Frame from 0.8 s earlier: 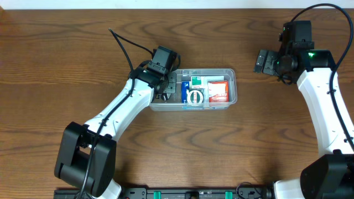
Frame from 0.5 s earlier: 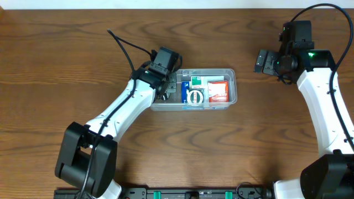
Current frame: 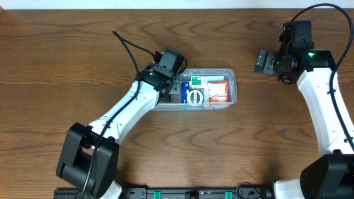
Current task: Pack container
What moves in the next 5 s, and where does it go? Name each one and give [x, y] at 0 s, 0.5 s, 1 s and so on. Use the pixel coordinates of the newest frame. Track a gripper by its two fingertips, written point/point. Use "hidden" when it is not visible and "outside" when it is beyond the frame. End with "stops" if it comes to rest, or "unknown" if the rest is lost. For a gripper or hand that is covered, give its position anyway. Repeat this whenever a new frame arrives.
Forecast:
robot's left gripper: [160, 82]/[171, 82] [154, 76]/[176, 77] [127, 92]/[158, 95] [105, 115]/[139, 116] [85, 99]/[122, 102] [96, 103]/[127, 108] [101, 109]/[131, 114] stops
robot's right gripper: [259, 64]/[288, 71] [259, 64]/[288, 71] [259, 64]/[288, 71] [259, 64]/[288, 71] [259, 63]/[288, 71] [259, 64]/[288, 71] [259, 64]/[288, 71] [259, 64]/[288, 71] [259, 64]/[288, 71] [262, 59]/[292, 66] [261, 80]/[295, 75]

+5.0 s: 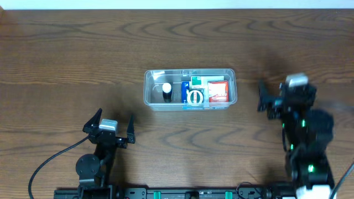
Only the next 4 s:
robot's right gripper: [260, 84]/[294, 78] [247, 112]/[278, 102] [246, 117]/[276, 106] stops

